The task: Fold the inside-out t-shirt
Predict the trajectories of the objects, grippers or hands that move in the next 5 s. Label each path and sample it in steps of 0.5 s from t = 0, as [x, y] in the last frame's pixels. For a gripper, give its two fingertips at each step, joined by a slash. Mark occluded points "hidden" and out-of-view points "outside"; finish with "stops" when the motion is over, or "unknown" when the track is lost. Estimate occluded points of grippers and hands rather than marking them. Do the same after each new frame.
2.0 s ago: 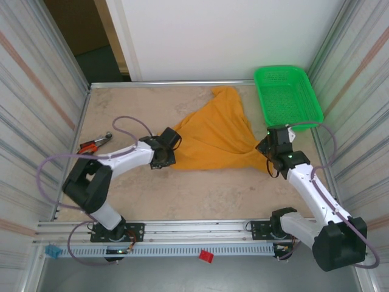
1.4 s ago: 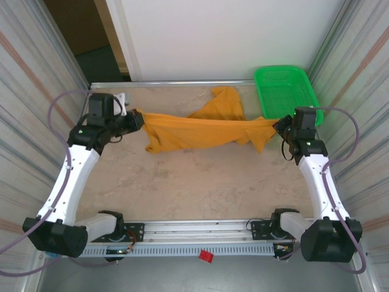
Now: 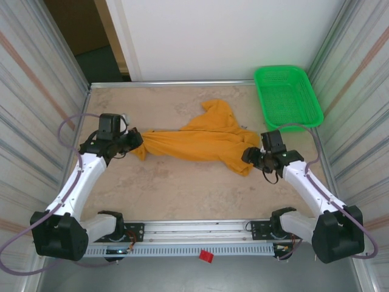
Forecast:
orange t-shirt: [207, 139] [207, 139] [206, 136] [201, 120] [198, 105] [209, 65] [203, 99] [196, 132] [194, 139] stops
robot's left gripper: [141, 139]/[141, 139] [141, 143]/[142, 143] [141, 143]/[141, 143] [122, 89]/[123, 89] [127, 65]/[127, 65] [116, 62]/[117, 62] [139, 169]/[139, 168] [128, 167]/[135, 161] [118, 144]/[128, 135] [129, 115]/[139, 109] [137, 108]/[146, 102]
robot's right gripper: [246, 157]/[257, 162] [245, 162]/[254, 166] [252, 156]/[252, 156] [300, 83]/[300, 83] [267, 61]/[267, 61] [270, 50]/[270, 50] [246, 159]/[249, 161] [254, 152]/[264, 159] [250, 158]/[261, 165] [246, 154]/[258, 161] [248, 164]/[261, 171]

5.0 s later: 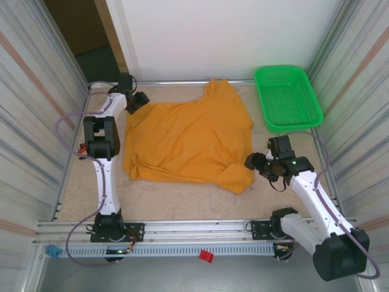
orange t-shirt: [194, 139] [194, 139] [194, 138] [194, 138] [196, 134] [198, 135] [198, 135] [199, 127] [205, 133] stops
robot's left gripper: [137, 108]/[146, 102] [132, 133]/[143, 126] [130, 174]/[140, 170] [132, 173]/[133, 173] [122, 154]/[122, 154] [147, 175]/[156, 175] [150, 177]/[150, 177] [133, 145]/[133, 145] [134, 139]/[139, 138] [150, 158]/[162, 158] [157, 145]/[168, 144]
robot's right gripper: [248, 164]/[261, 171] [236, 185]/[244, 188] [238, 178]/[238, 178] [240, 177]/[240, 177] [259, 151]/[259, 151] [257, 157]/[257, 157] [256, 157]/[256, 157] [268, 148]/[268, 148] [272, 148]/[272, 148] [265, 159]/[265, 159] [265, 159]/[265, 159]

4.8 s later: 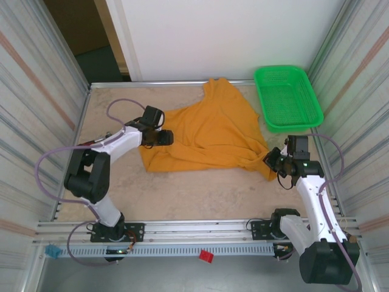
orange t-shirt: [205, 134] [205, 134] [205, 134] [205, 136] [205, 136] [204, 136] [202, 137] stops
robot's left gripper: [159, 140]/[170, 140] [156, 159]/[165, 157] [152, 171]/[158, 169] [147, 168]/[159, 165] [155, 154]/[165, 152] [158, 143]/[158, 143] [151, 185]/[151, 185] [143, 188]/[153, 184] [145, 186]/[156, 182] [153, 182]/[154, 181] [142, 162]/[142, 162]
robot's right gripper: [265, 159]/[265, 159] [265, 158]/[266, 158] [266, 158]/[266, 158] [267, 161]/[267, 161] [267, 161]/[267, 161] [267, 161]/[267, 161] [264, 167]/[269, 171] [261, 166]/[270, 173] [258, 168]/[268, 176] [258, 169]/[271, 179] [252, 179]/[265, 189]

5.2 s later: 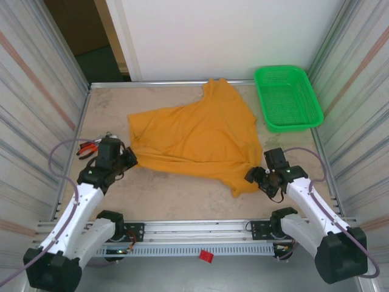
orange t-shirt: [198, 137] [197, 139] [197, 139] [197, 139] [197, 139] [198, 139] [198, 138] [198, 131] [199, 125] [180, 102] [190, 109]
robot's left gripper: [133, 156]/[133, 156] [132, 146]/[132, 146] [132, 145]/[132, 145] [129, 144]/[129, 144] [126, 144]/[127, 144] [126, 144]/[126, 144] [127, 144]/[127, 144] [127, 144]/[127, 144] [123, 116]/[124, 116] [98, 58]/[98, 58] [100, 58]/[100, 58]
robot's right gripper: [248, 179]/[261, 188] [232, 192]/[241, 194] [218, 194]/[226, 193] [230, 195]/[230, 195] [241, 197]/[253, 196] [241, 192]/[252, 198] [219, 199]/[230, 197] [224, 203]/[228, 201] [241, 142]/[241, 142] [277, 82]/[277, 82] [291, 44]/[291, 44]

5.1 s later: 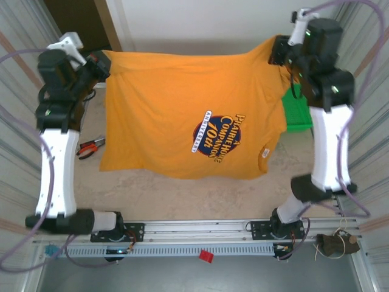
orange t-shirt: [193, 113] [199, 73] [194, 72] [194, 130] [193, 135] [194, 103] [199, 74] [204, 106] [199, 128] [195, 135] [194, 137]
robot's left gripper: [106, 55]/[106, 55] [125, 28]/[125, 28] [127, 85]/[127, 85] [132, 151]/[132, 151] [131, 168]/[131, 168] [131, 100]/[131, 100] [118, 41]/[118, 41] [135, 140]/[135, 140] [133, 162]/[133, 161] [127, 169]/[134, 161] [124, 114]/[132, 107]
robot's right gripper: [281, 40]/[281, 40] [280, 22]/[280, 22] [266, 69]/[266, 69] [250, 171]/[250, 171] [248, 179]/[248, 179] [262, 96]/[262, 96] [283, 50]/[283, 50] [254, 150]/[254, 150] [250, 172]/[250, 172] [249, 174]/[249, 174] [246, 173]/[246, 173]

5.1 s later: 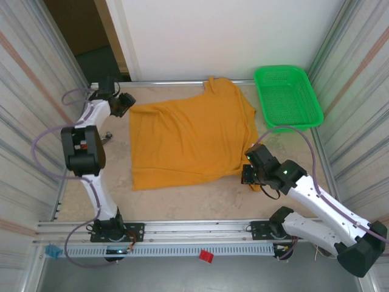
orange t-shirt: [194, 137] [194, 137] [194, 137] [194, 137] [194, 137] [194, 137] [194, 136] [194, 128] stops
robot's left gripper: [127, 109]/[133, 103] [130, 111]/[135, 106] [133, 107]/[133, 107] [130, 87]/[130, 87] [131, 113]/[137, 106] [141, 111]/[146, 104] [141, 102]/[141, 102] [127, 90]/[132, 82] [139, 137]/[146, 130] [139, 160]/[148, 154] [145, 159]/[146, 159]

